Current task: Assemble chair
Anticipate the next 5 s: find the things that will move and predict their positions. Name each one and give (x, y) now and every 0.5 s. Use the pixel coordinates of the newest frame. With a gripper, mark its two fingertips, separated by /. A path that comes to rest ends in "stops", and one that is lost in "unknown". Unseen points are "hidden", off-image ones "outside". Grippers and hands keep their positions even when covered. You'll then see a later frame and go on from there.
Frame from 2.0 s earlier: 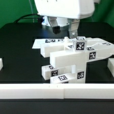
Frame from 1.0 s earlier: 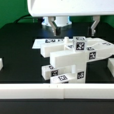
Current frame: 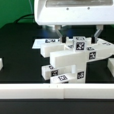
white cube chair nut: (80, 44) (78, 44) (79, 44) (79, 44) (81, 45) (82, 45) stops
white chair assembly: (76, 58) (75, 58) (76, 58) (76, 58) (77, 58) (78, 59) stops
gripper: (68, 42)/(89, 43) (73, 42)/(84, 43) (73, 42)/(83, 43) (75, 41)/(82, 44) (77, 41)/(81, 44) (80, 41)/(81, 44) (81, 39)/(83, 46) (76, 39)/(89, 47) (72, 42)/(94, 47) (70, 43)/(96, 46) (75, 44)/(90, 45)

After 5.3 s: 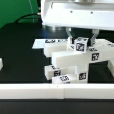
gripper: (77, 44)/(88, 45) (78, 43)/(87, 46) (80, 43)/(86, 46) (83, 42)/(86, 47) (83, 41)/(87, 49) (79, 40)/(91, 49) (73, 42)/(94, 49) (69, 43)/(95, 47) (73, 44)/(91, 46) (76, 44)/(87, 46) (77, 44)/(87, 46)

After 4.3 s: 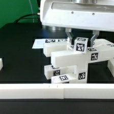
white cube chair nut: (81, 45) (81, 45) (82, 45) (83, 45) (83, 45) (82, 45) (82, 45) (82, 45) (82, 45) (81, 45) (79, 45)
white chair assembly: (78, 58) (79, 58) (81, 58) (83, 58) (83, 58) (82, 58) (82, 58) (82, 58) (82, 58) (81, 58) (81, 58)
gripper: (76, 44)/(87, 46) (76, 44)/(87, 46) (79, 43)/(87, 47) (81, 43)/(88, 47) (75, 40)/(92, 50) (71, 41)/(96, 47) (71, 44)/(98, 45) (70, 45)/(95, 44) (77, 45)/(88, 44) (75, 44)/(87, 45) (74, 44)/(86, 46)

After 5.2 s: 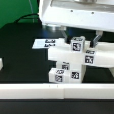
gripper: (70, 43)/(90, 46) (68, 42)/(95, 45) (70, 36)/(96, 39) (81, 27)/(105, 28) (84, 26)/(107, 27) (87, 29)/(108, 29) (87, 30)/(108, 31) (87, 34)/(106, 35) (88, 35)/(106, 35) (88, 36)/(105, 36) (85, 38)/(101, 37)

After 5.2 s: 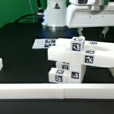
gripper: (84, 39)/(100, 38) (83, 41)/(99, 40) (83, 44)/(99, 44) (82, 47)/(98, 46) (81, 49)/(97, 48) (80, 49)/(96, 49) (79, 51)/(95, 50) (79, 52)/(94, 51) (83, 52)/(90, 51) (83, 51)/(89, 51) (83, 39)/(90, 38)

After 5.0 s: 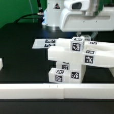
white cube chair nut: (86, 40) (85, 30) (80, 26) (78, 24) (80, 30) (82, 32) (83, 34) (83, 34) stops
gripper: (83, 39)/(90, 38) (82, 32)/(89, 31) (75, 28)/(83, 27) (73, 27)/(82, 26) (76, 32)/(85, 32) (77, 34)/(86, 33) (78, 36)/(87, 35) (78, 37)/(87, 37) stops

